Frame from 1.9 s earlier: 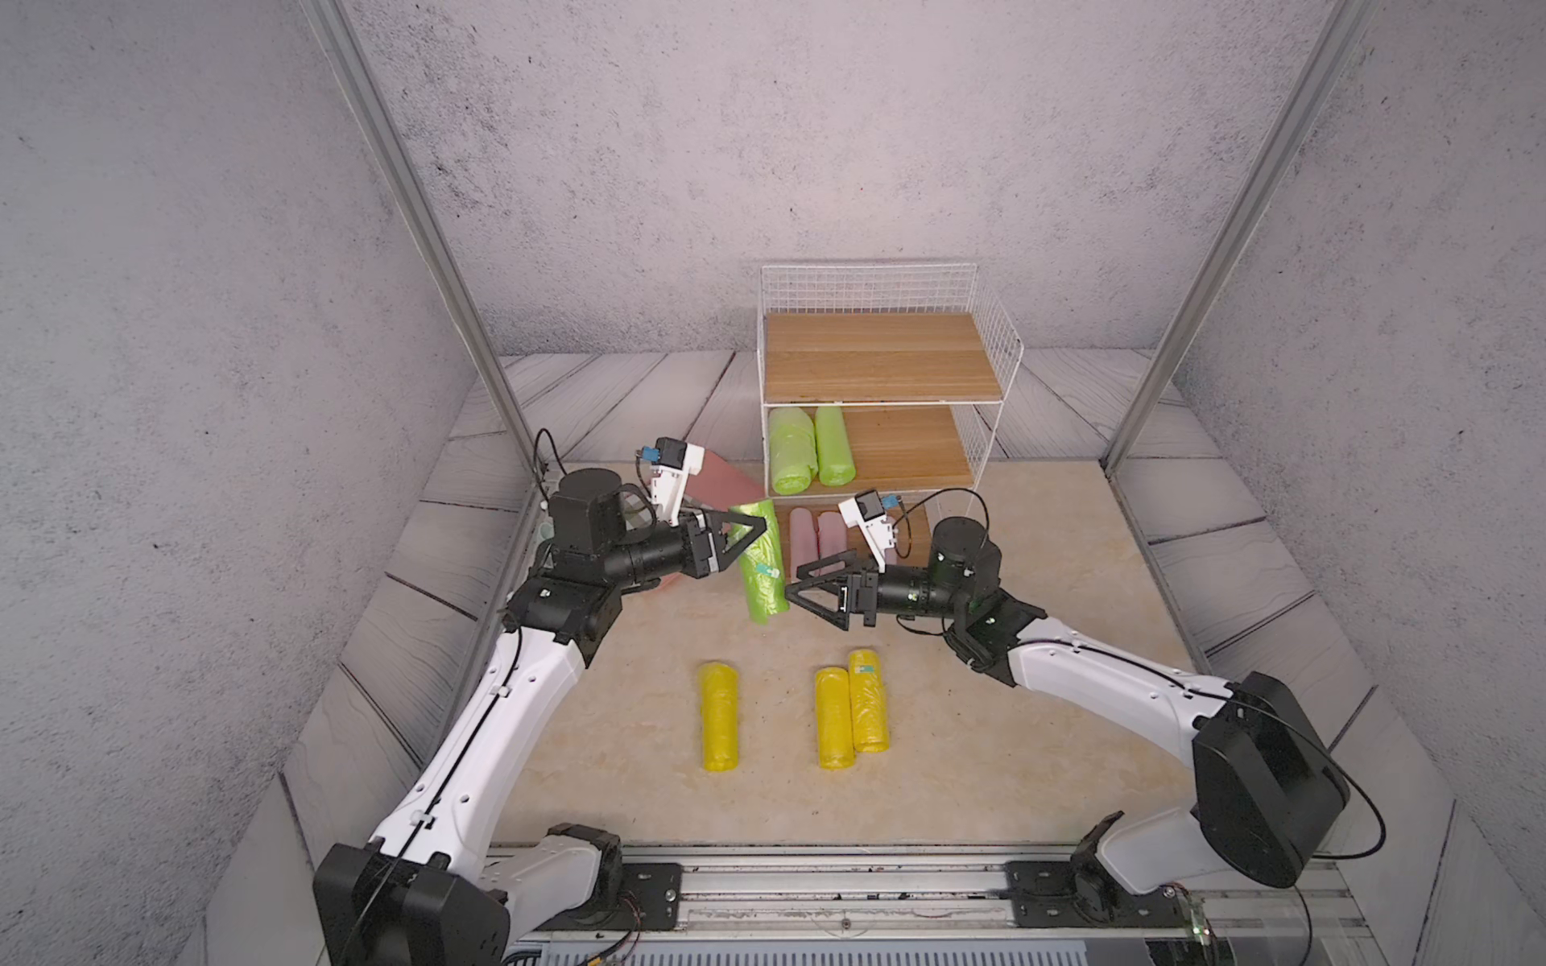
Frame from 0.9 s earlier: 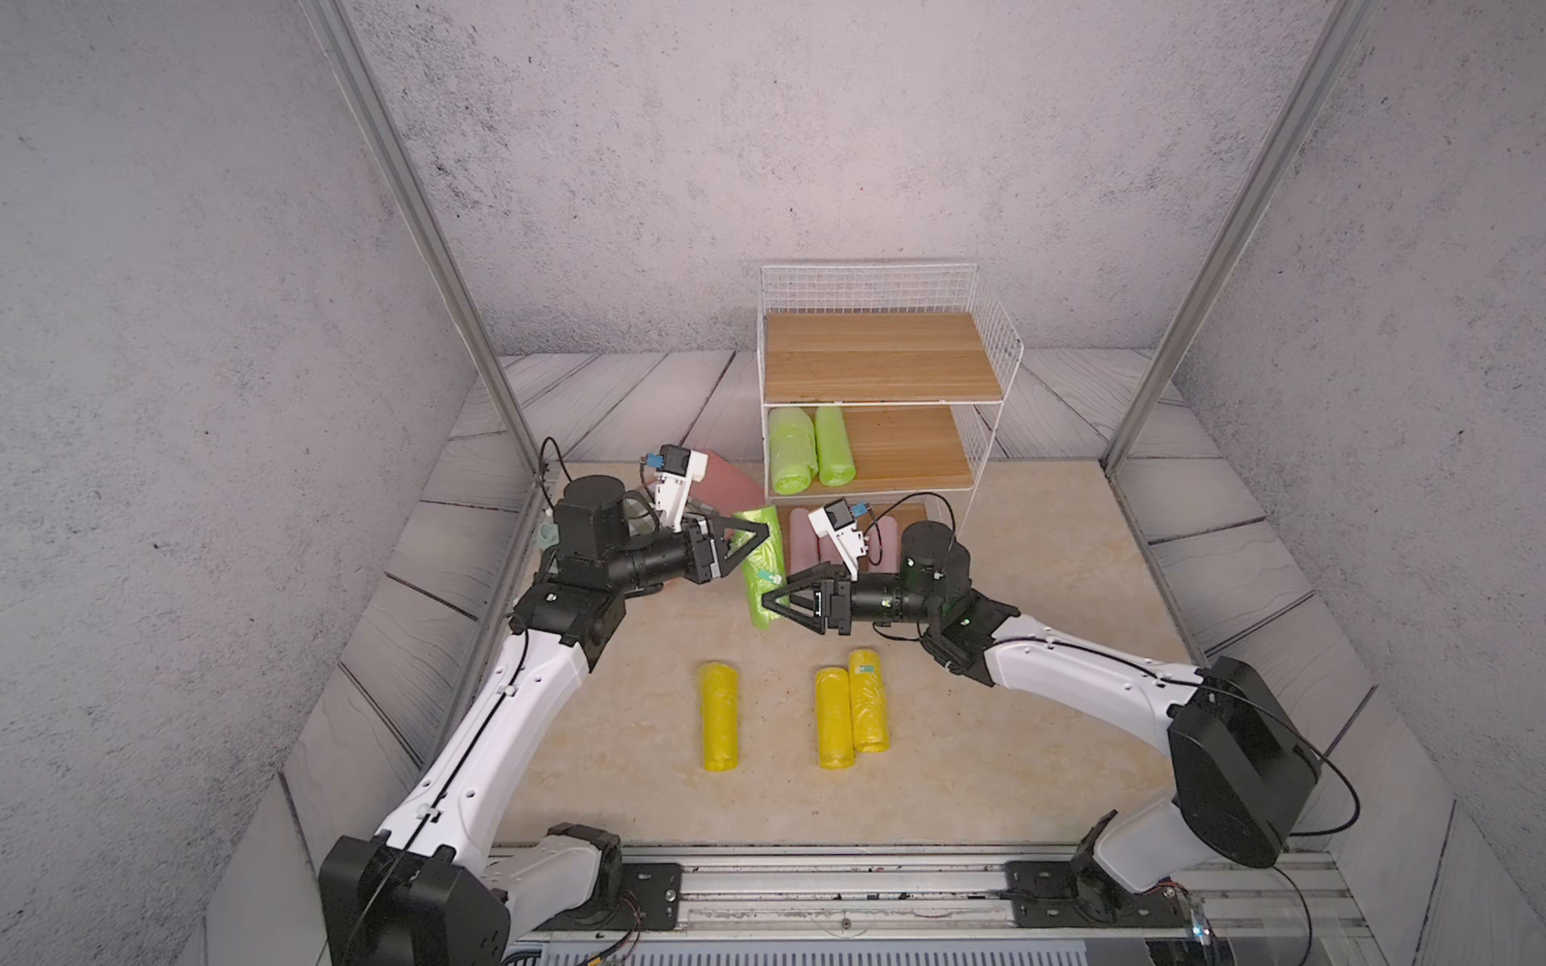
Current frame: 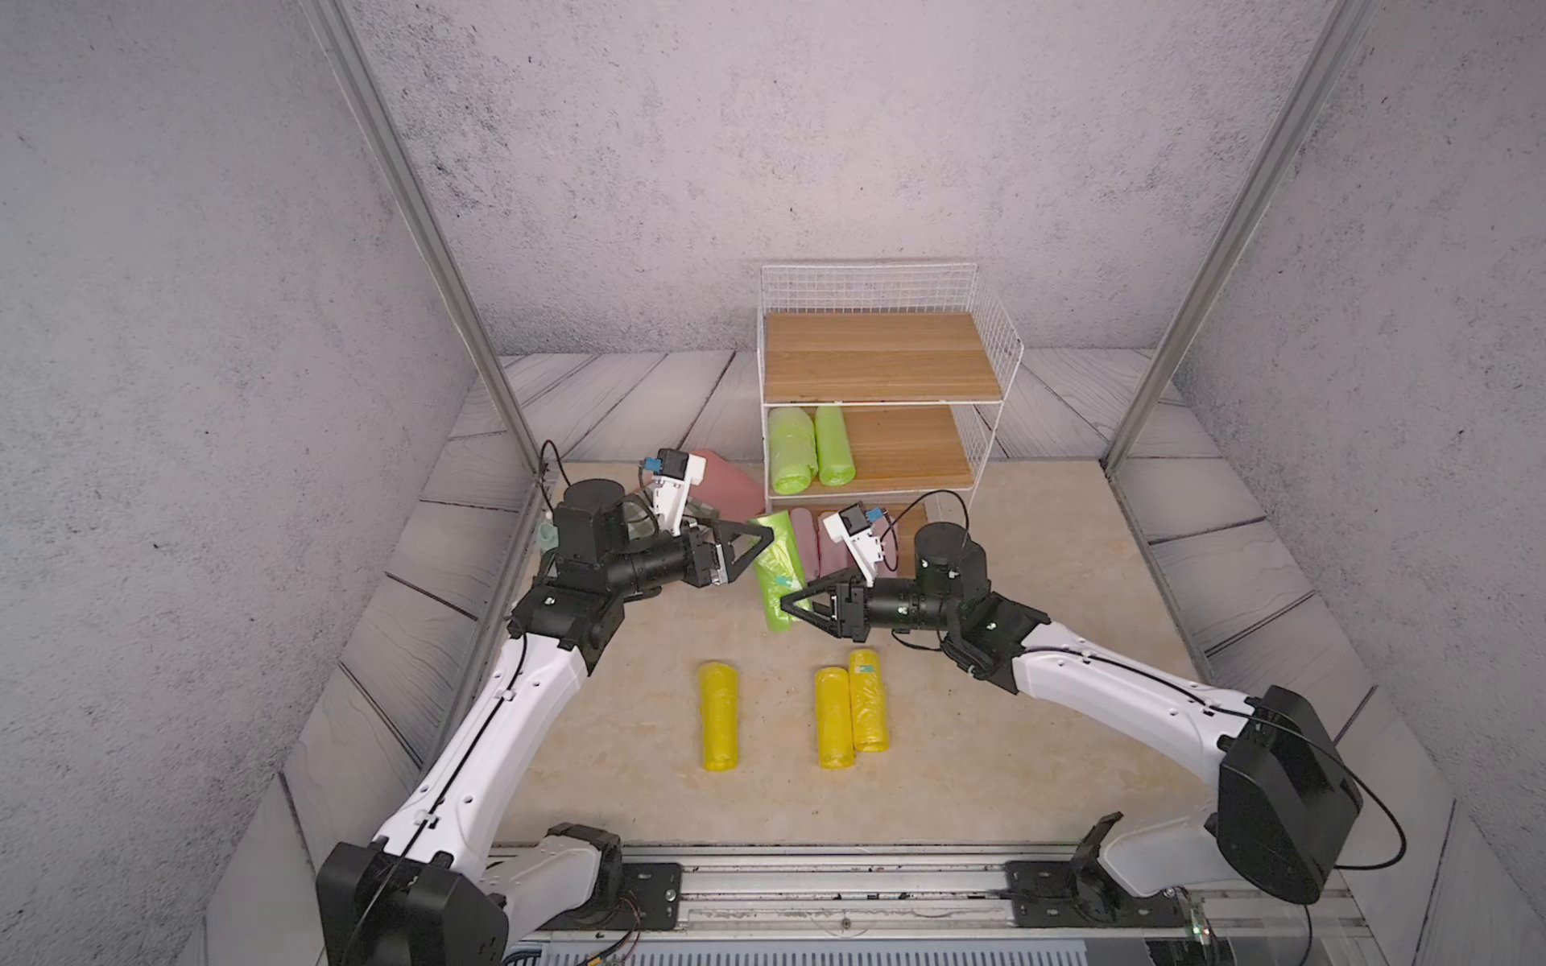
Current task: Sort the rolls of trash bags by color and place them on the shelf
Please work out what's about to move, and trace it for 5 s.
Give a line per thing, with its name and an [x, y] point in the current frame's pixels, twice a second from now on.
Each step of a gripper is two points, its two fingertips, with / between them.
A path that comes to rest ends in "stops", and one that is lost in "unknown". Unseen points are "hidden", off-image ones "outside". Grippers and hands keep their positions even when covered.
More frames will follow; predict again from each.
green trash bag roll: [780, 570] [865, 524] [891, 481] [895, 458] [886, 448] [872, 444] stops
robot's left gripper: [741, 527]/[772, 533] [726, 528]/[766, 538] [710, 543]/[756, 557] [703, 572]/[752, 585] [698, 581]/[748, 595] [697, 583]/[747, 597] [696, 585]/[747, 598] [683, 582]/[738, 591] [661, 590]/[721, 596] [661, 618]/[722, 619] [671, 662]/[731, 654]
robot's right gripper: [783, 602]/[789, 596] [860, 555]/[869, 552] [898, 508]/[909, 510] [885, 489]/[895, 494] [876, 458]/[886, 464] [866, 456]/[880, 465] [860, 455]/[879, 467] [863, 463]/[891, 477] [880, 495]/[912, 492] [898, 571]/[923, 548] [887, 626]/[910, 602]

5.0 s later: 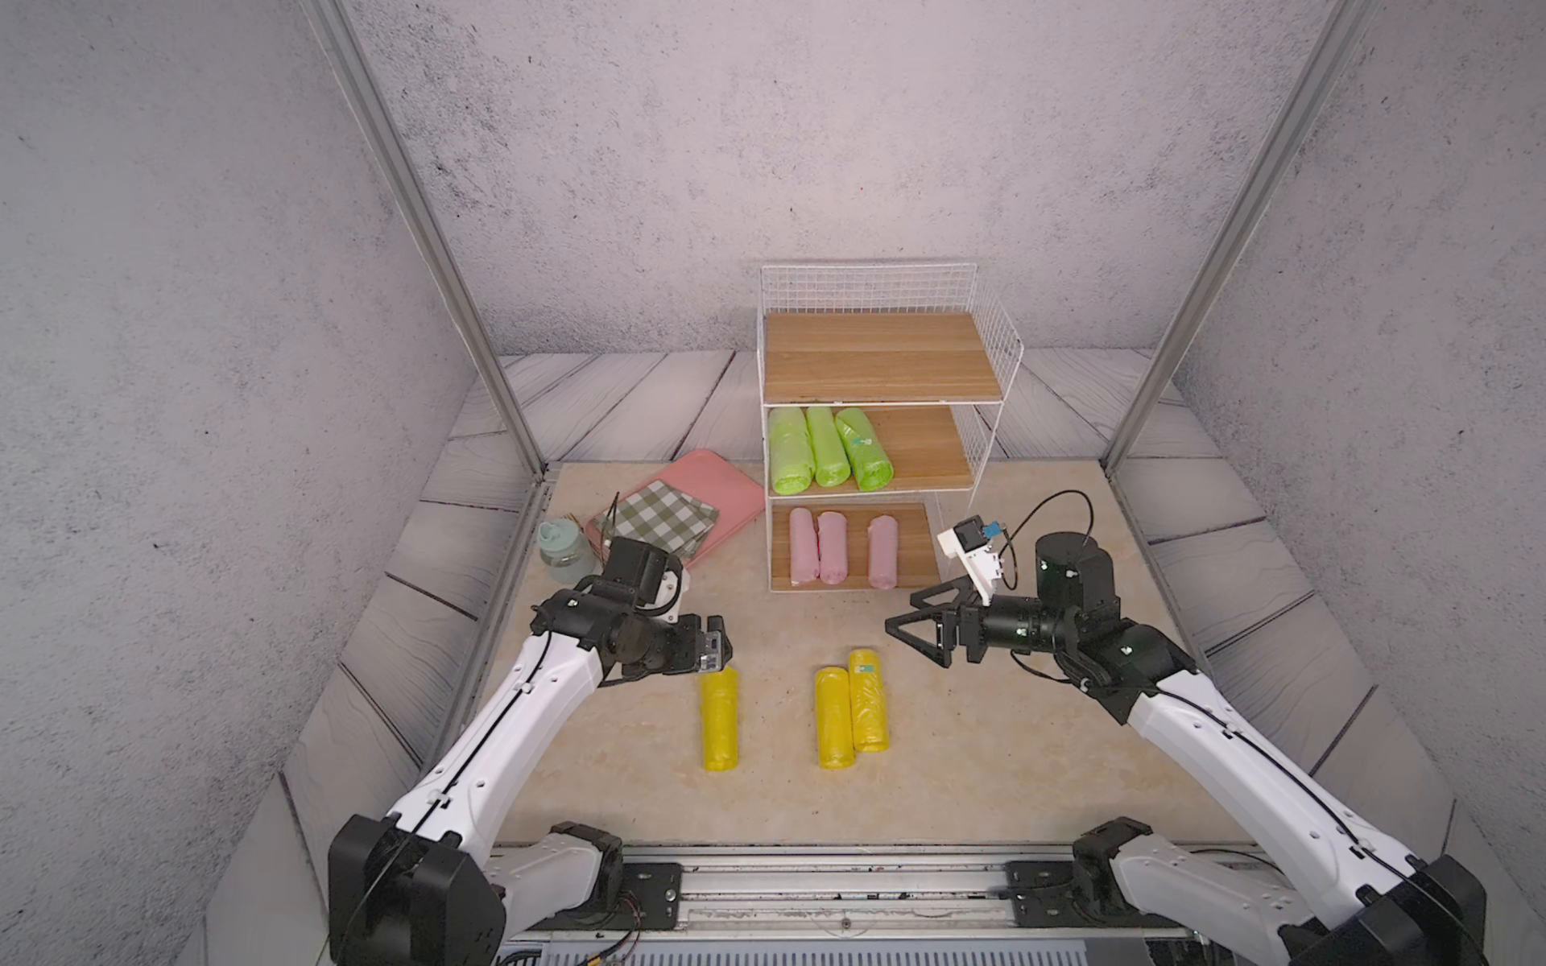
yellow trash bag roll: [720, 717] [720, 717] [720, 717] [720, 717] [717, 715] [727, 684] [751, 624] [773, 580] [790, 560] stops
robot's left gripper: [671, 662]/[731, 654] [687, 684]/[746, 675] [691, 698]/[746, 688] [701, 706]/[744, 700] [705, 700]/[731, 697] [715, 677]/[737, 675] [749, 592]/[768, 592] [777, 548]/[793, 553] [793, 526]/[806, 532] [796, 524]/[809, 529] [782, 517]/[814, 532]
robot's right gripper: [887, 626]/[910, 602] [867, 674]/[893, 648] [864, 677]/[894, 656] [863, 676]/[895, 657] [865, 682]/[898, 663] [862, 681]/[895, 662] [852, 667]/[877, 648] [830, 623]/[844, 602] [798, 601]/[805, 578] [793, 596]/[796, 586] [799, 602]/[804, 591]

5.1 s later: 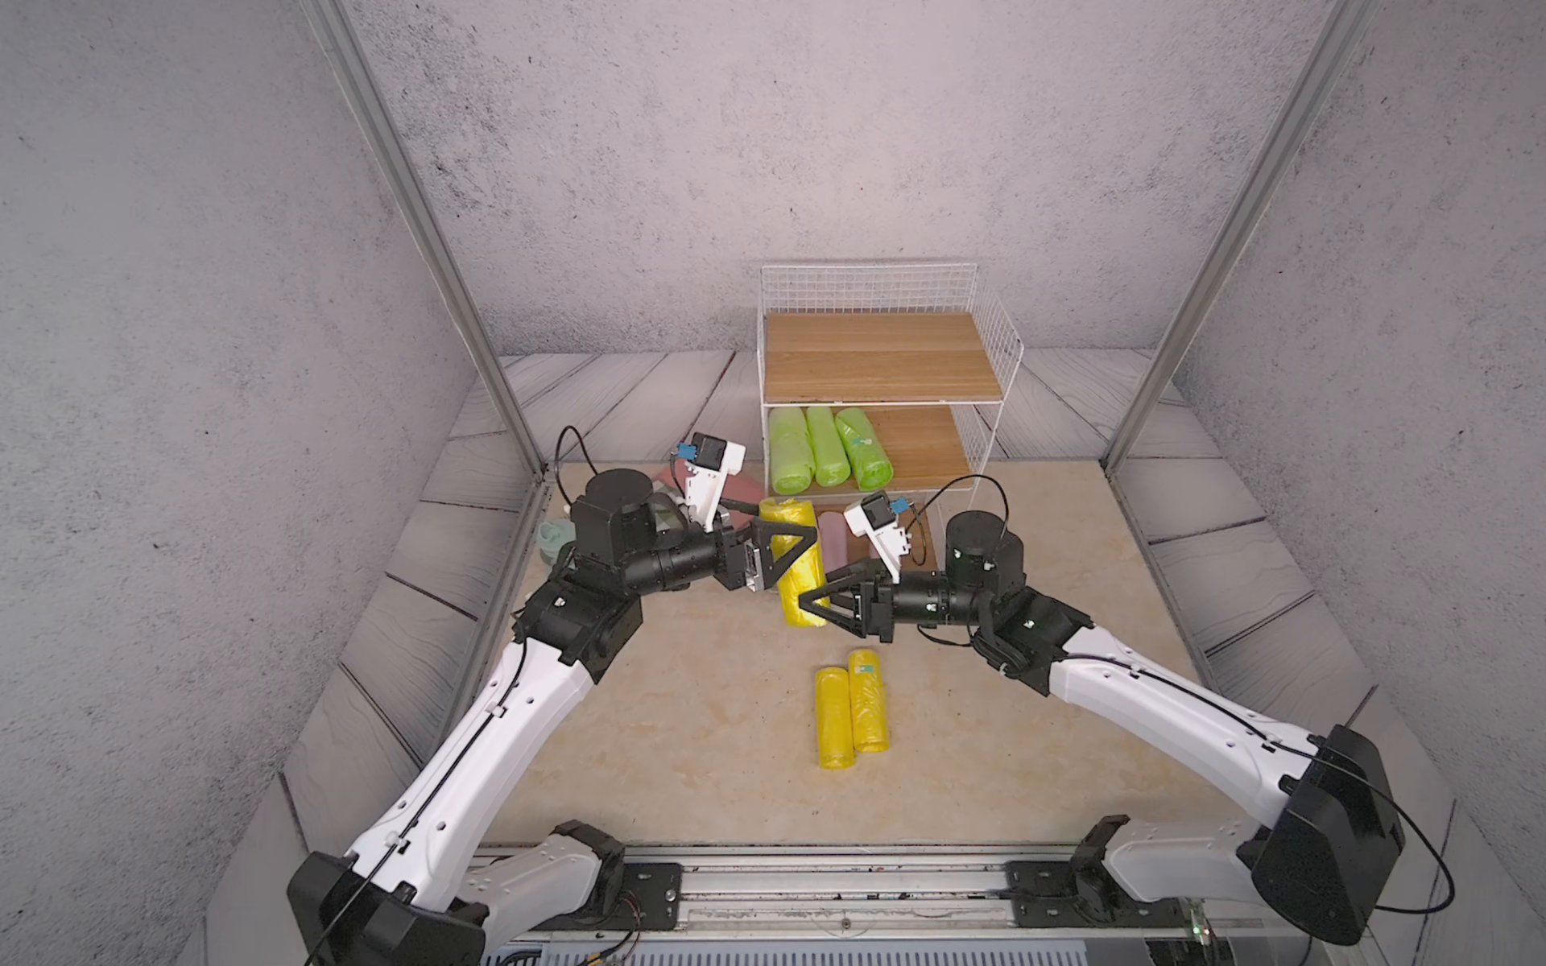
yellow trash bag roll: [795, 563] [814, 473] [838, 360] [845, 325] [823, 324] [811, 331] [792, 348] [802, 350] stops
robot's left gripper: [776, 513]/[814, 532] [741, 517]/[786, 546] [722, 547]/[773, 574] [716, 565]/[769, 588] [714, 573]/[767, 595] [716, 573]/[768, 595] [717, 574]/[770, 595] [720, 575]/[771, 595] [724, 576]/[774, 597] [727, 585]/[775, 609] [727, 622]/[775, 644]
robot's right gripper: [801, 601]/[806, 589] [829, 507]/[839, 495] [829, 397]/[844, 397] [828, 350]/[840, 359] [810, 346]/[820, 357] [803, 346]/[814, 361] [800, 346]/[813, 362] [810, 372]/[829, 382] [829, 409]/[853, 411] [862, 501]/[890, 493] [882, 624]/[917, 618]

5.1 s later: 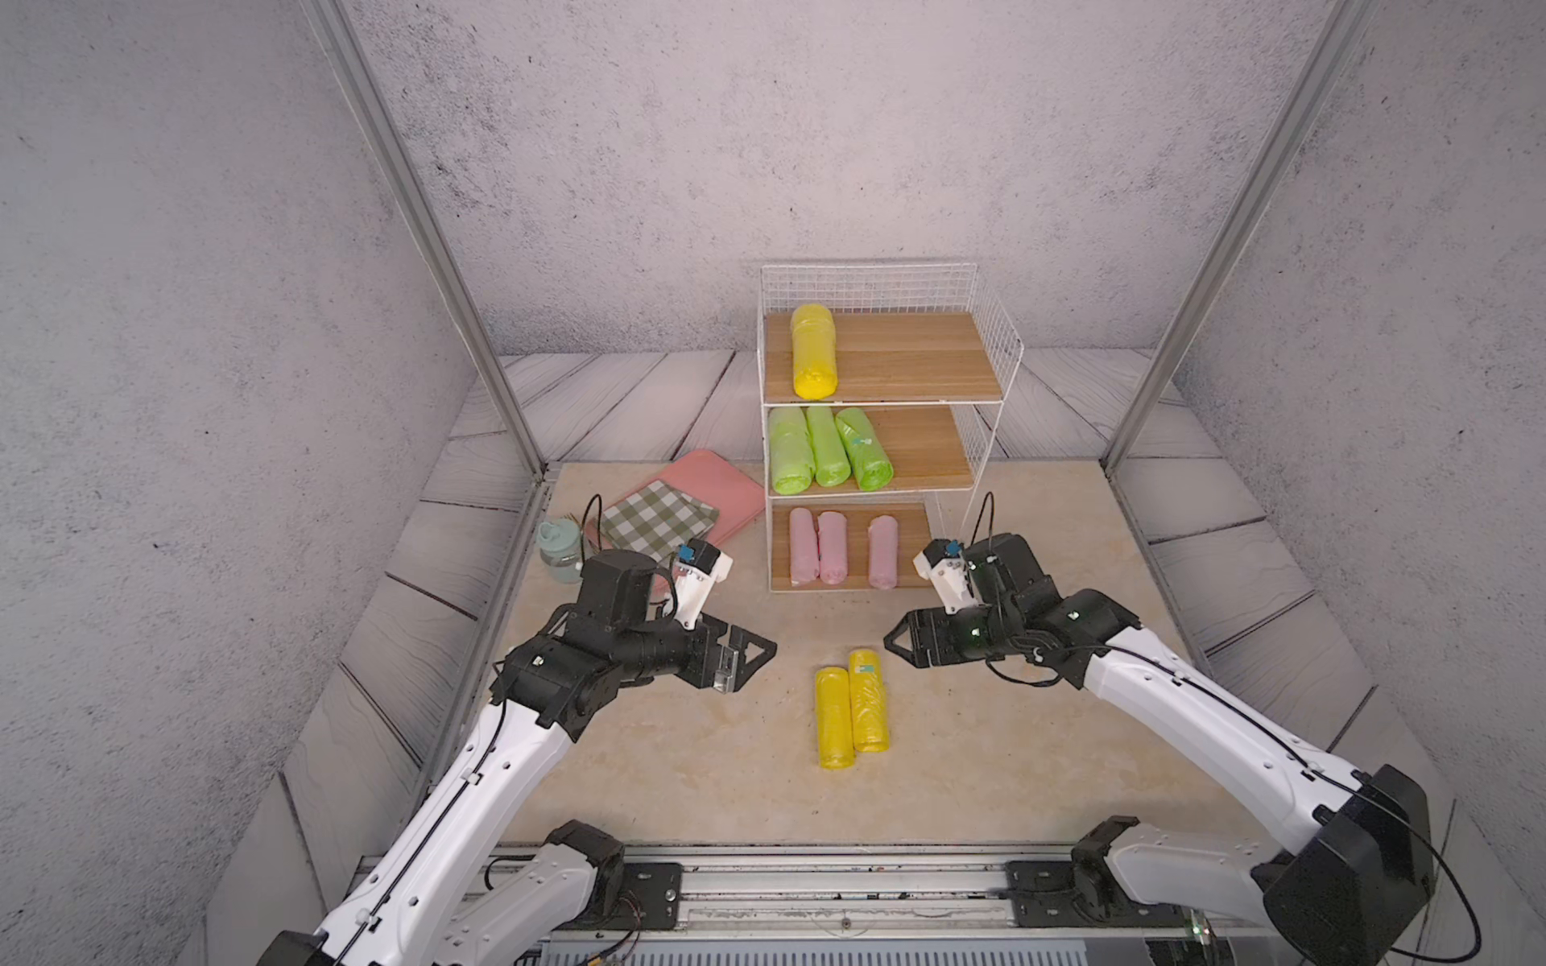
yellow trash bag roll with label: [867, 700] [867, 700] [867, 700] [868, 700] [875, 694] [883, 670] [874, 634] [849, 614] [832, 598] [822, 595] [816, 597]
robot's left gripper: [727, 629]/[775, 650] [729, 663]/[780, 678] [731, 670]/[783, 678] [727, 672]/[781, 678] [728, 671]/[782, 676] [743, 652]/[794, 660] [774, 620]/[815, 638] [787, 599]/[821, 623] [797, 579]/[827, 603] [801, 565]/[826, 581] [807, 561]/[819, 570]
robot's right gripper: [886, 644]/[921, 640] [884, 689]/[921, 692] [864, 696]/[901, 701] [859, 706]/[892, 709] [870, 702]/[888, 704] [884, 677]/[900, 677] [877, 645]/[890, 642] [857, 623]/[865, 619] [838, 609]/[843, 605] [833, 603]/[836, 599] [828, 608]/[830, 605]

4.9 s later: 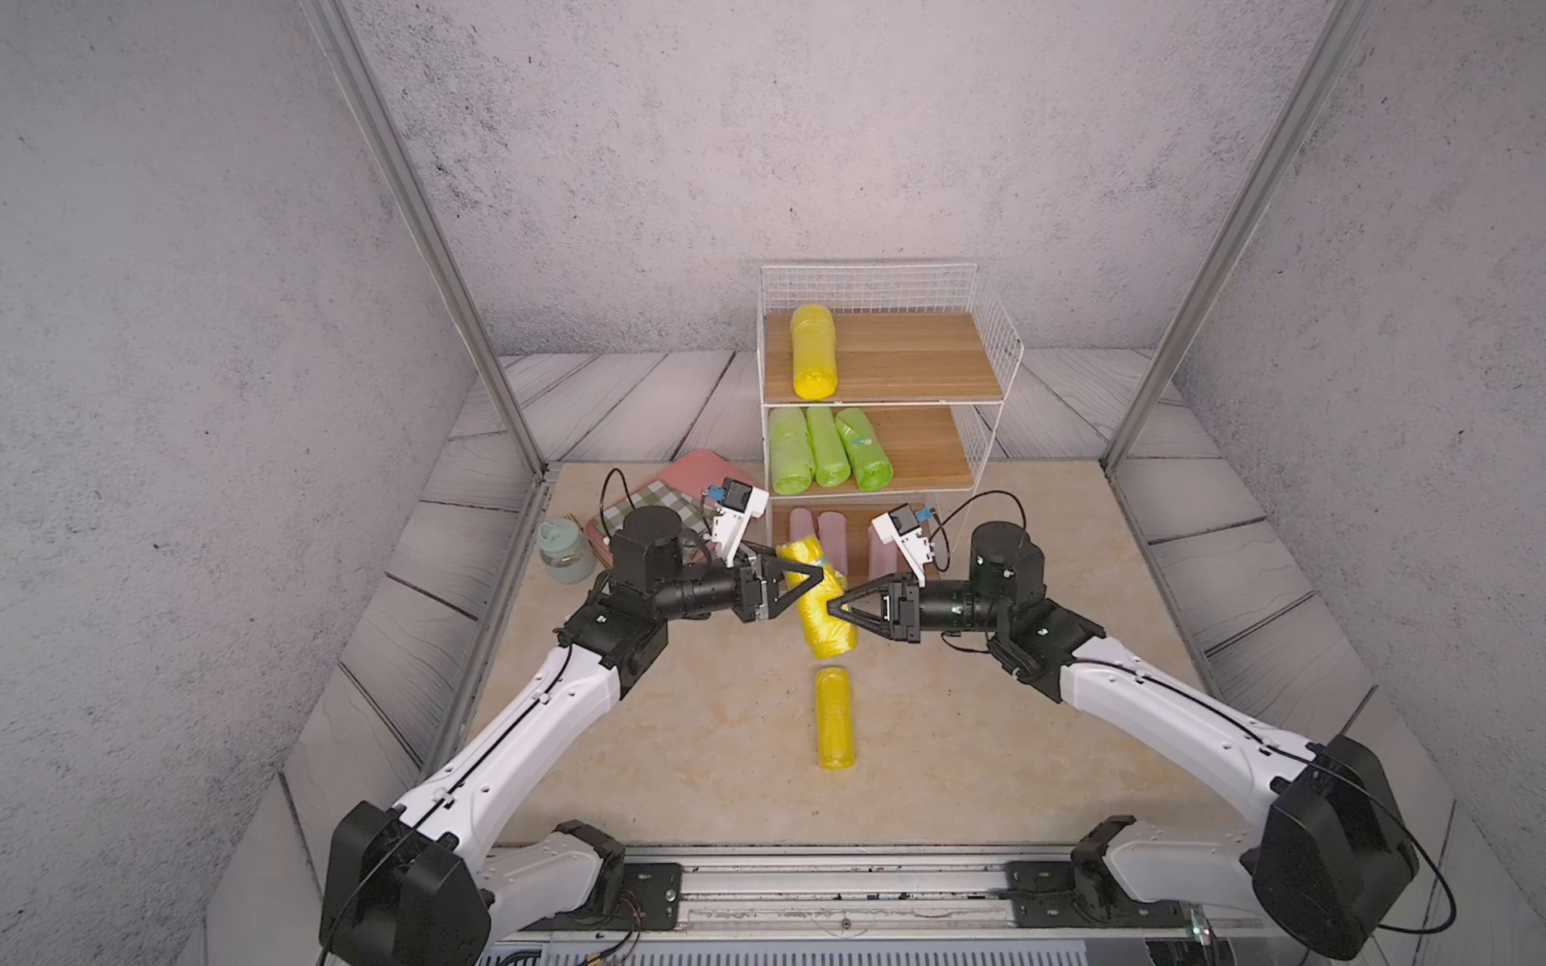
yellow trash bag roll with label: [816, 597] [812, 597] [809, 592] [810, 575] [811, 567] [812, 563] [823, 536] [867, 449] [883, 371] [873, 355] [856, 355]
robot's left gripper: [804, 561]/[821, 572] [805, 562]/[818, 570] [797, 549]/[811, 558] [801, 539]/[813, 549] [805, 529]/[817, 539] [805, 525]/[817, 535] [784, 513]/[815, 547] [762, 524]/[799, 564] [739, 541]/[786, 576] [733, 555]/[781, 588] [731, 554]/[780, 587]
robot's right gripper: [829, 608]/[831, 604] [823, 608]/[828, 601] [825, 608]/[836, 591] [824, 601]/[829, 585] [822, 598]/[823, 586] [821, 594]/[822, 589] [830, 574]/[832, 568] [871, 486]/[875, 478] [883, 397]/[892, 395] [869, 368]/[878, 371] [861, 355]/[876, 362]

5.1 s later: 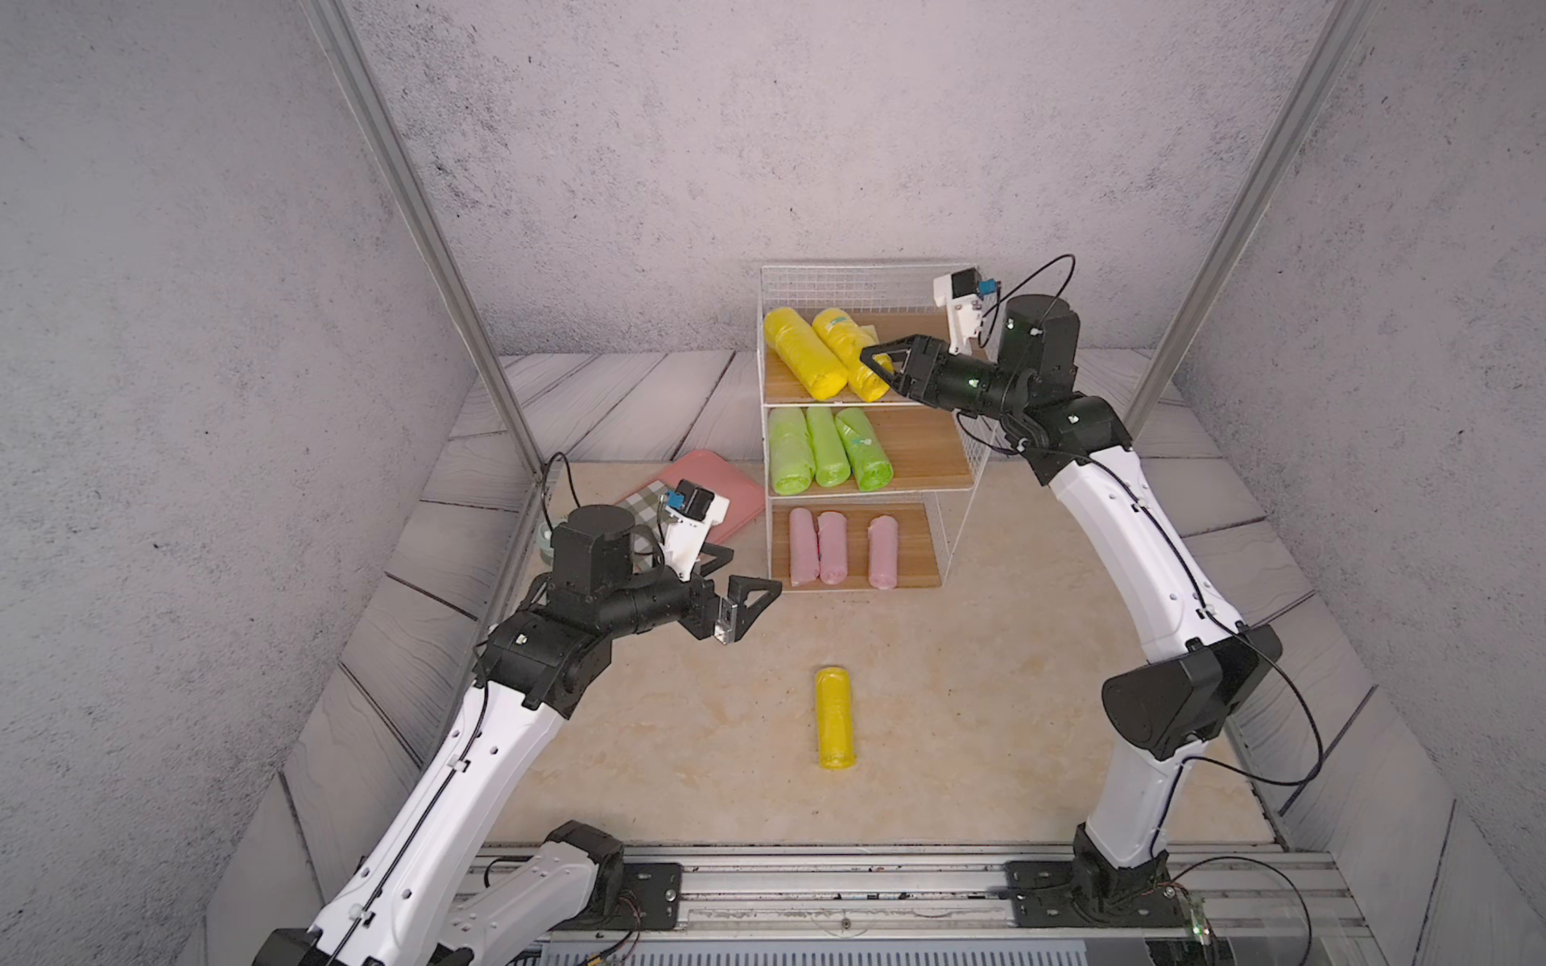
robot's left gripper: [732, 555]/[780, 587] [735, 558]/[782, 589] [736, 561]/[783, 590] [738, 567]/[786, 593] [761, 593]/[811, 618] [785, 634]/[840, 654] [795, 690]/[849, 703] [802, 689]/[856, 697] [807, 693]/[852, 700] [810, 692]/[845, 697] [815, 690]/[839, 694]
robot's right gripper: [862, 353]/[878, 361] [861, 351]/[883, 361] [871, 350]/[902, 357] [884, 359]/[920, 363] [910, 401]/[943, 390] [920, 540]/[949, 520] [920, 629]/[951, 620] [923, 667]/[956, 663] stops

